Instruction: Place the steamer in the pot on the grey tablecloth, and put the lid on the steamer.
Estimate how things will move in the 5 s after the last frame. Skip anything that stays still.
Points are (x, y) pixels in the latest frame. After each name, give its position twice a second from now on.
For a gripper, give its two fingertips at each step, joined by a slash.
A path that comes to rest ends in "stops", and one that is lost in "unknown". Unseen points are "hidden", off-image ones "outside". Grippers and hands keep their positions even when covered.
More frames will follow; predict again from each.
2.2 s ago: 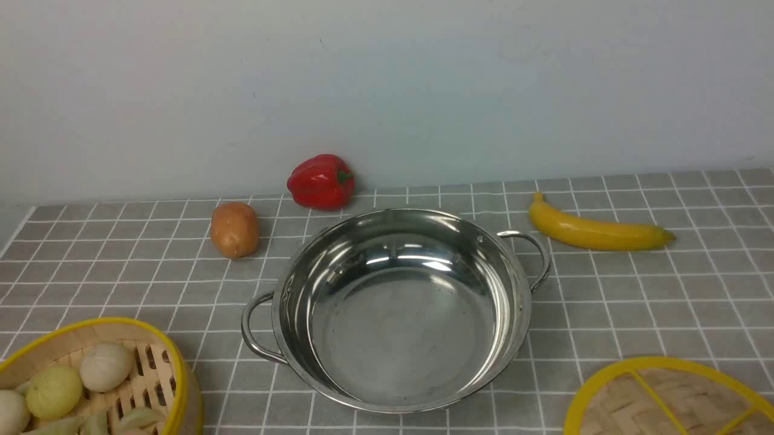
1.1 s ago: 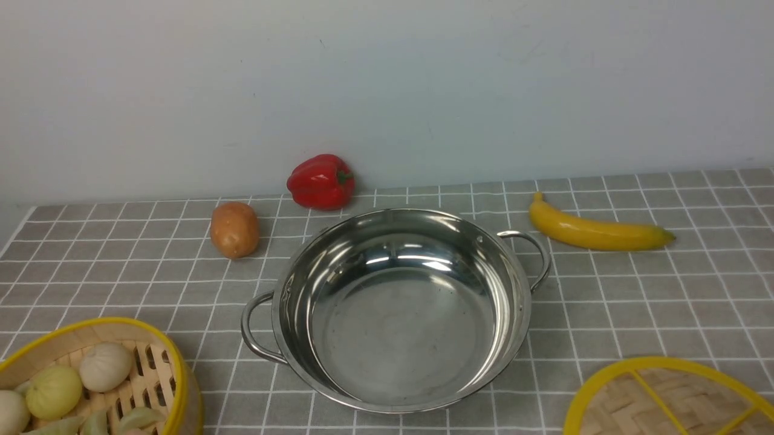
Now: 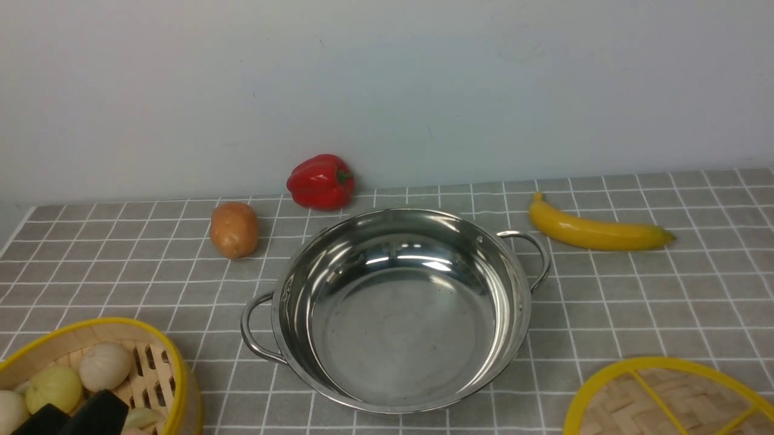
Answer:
yellow-rimmed bamboo steamer with dumplings: (87, 404) (87, 404) (87, 404) (87, 404) (87, 404) (87, 404) (82, 360) (77, 317) (107, 250) (297, 228) (384, 270)
robot's left gripper: (63, 416)/(111, 408) (99, 423)/outside (119, 357)/(182, 407) (61, 425)/(131, 420) (156, 386)/(206, 400) (160, 399)/(210, 413) (175, 396)/(211, 405) (185, 400)/(188, 401) (152, 272)/(155, 273) (390, 298)/(391, 301) (416, 333)/(417, 336)

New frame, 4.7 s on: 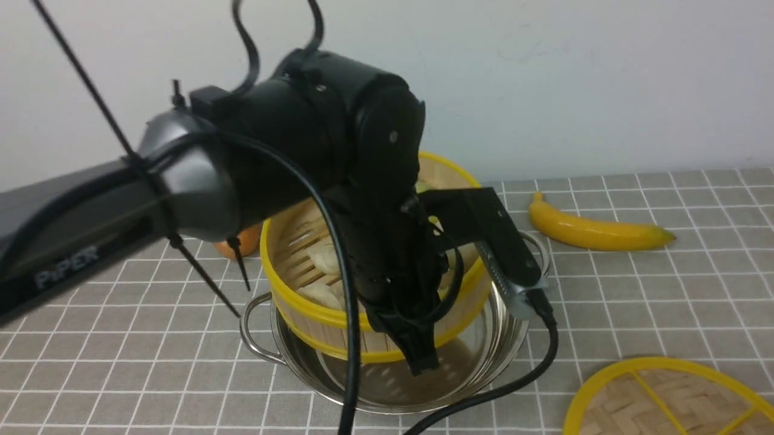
yellow-rimmed bamboo steamer with dumplings: (377, 256) (388, 279) (397, 298) (402, 308) stops
robot's left gripper: (410, 328)/(411, 331) (427, 346)/(428, 348) (433, 366)/(434, 369) (443, 363)/(448, 375) (413, 336)/(435, 387) (330, 193)/(361, 229) (314, 106)/(329, 119) outside outside outside outside

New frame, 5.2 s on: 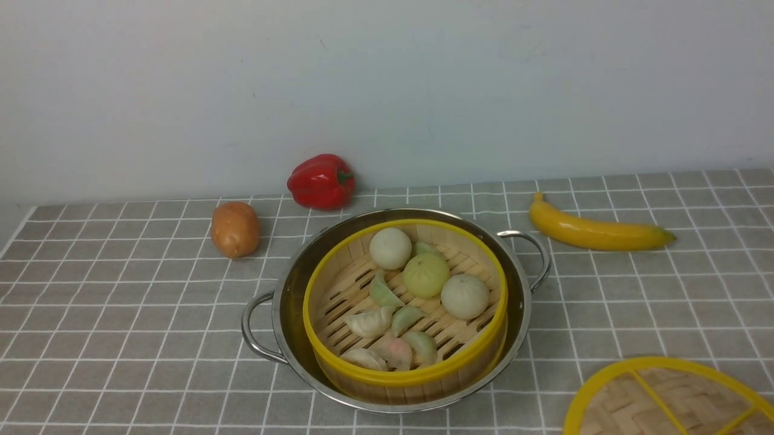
yellow-rimmed woven bamboo lid: (680, 428) (680, 428) (680, 428) (680, 428) (680, 428) (681, 428) (679, 388) (630, 299) (448, 257) (421, 260) (411, 269)
robot's right gripper: outside outside outside (756, 413)/outside outside/(715, 428) outside outside (672, 257)/(683, 245) (459, 234)/(462, 219) (430, 244)/(432, 231) (420, 244)/(421, 230)

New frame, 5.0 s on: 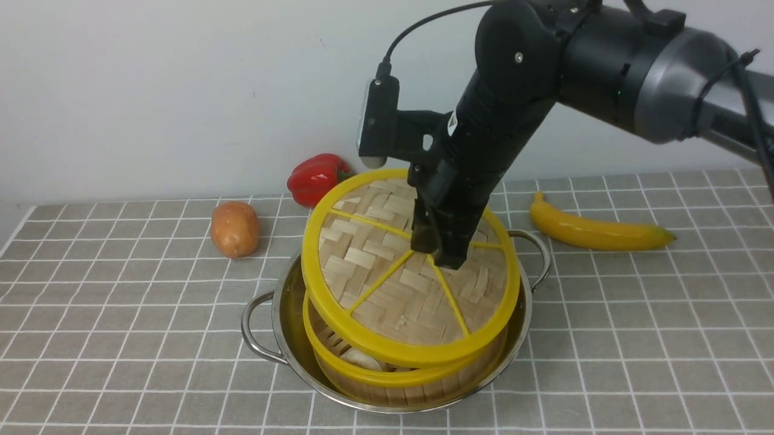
yellow-rimmed woven bamboo lid: (411, 268) (413, 284) (407, 282) (398, 274) (390, 266) (387, 251) (402, 264) (406, 279) (410, 294) (406, 288) (400, 280)
robot's right gripper: (421, 245)/(423, 231) (417, 258)/(418, 245) (403, 277)/(402, 264) (406, 272)/(404, 258) (395, 250)/(393, 236) (388, 215)/(389, 201) (410, 249)/(413, 236) (405, 263)/(408, 251) (408, 268)/(409, 255) (408, 267)/(407, 253) (398, 255)/(398, 242)

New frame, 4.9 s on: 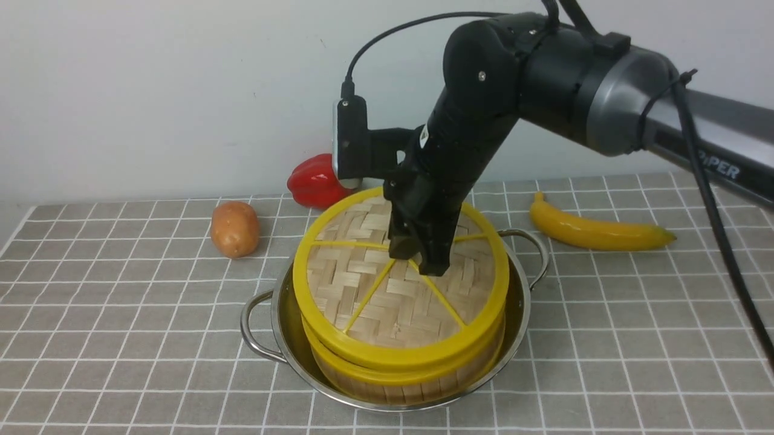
yellow-rimmed woven bamboo lid: (400, 278) (400, 292) stops
robot's right gripper: (399, 253)/(399, 239) (395, 264)/(394, 251) (393, 269)/(392, 256) (390, 272)/(388, 249) (435, 139)/(460, 89) outside outside outside outside outside outside

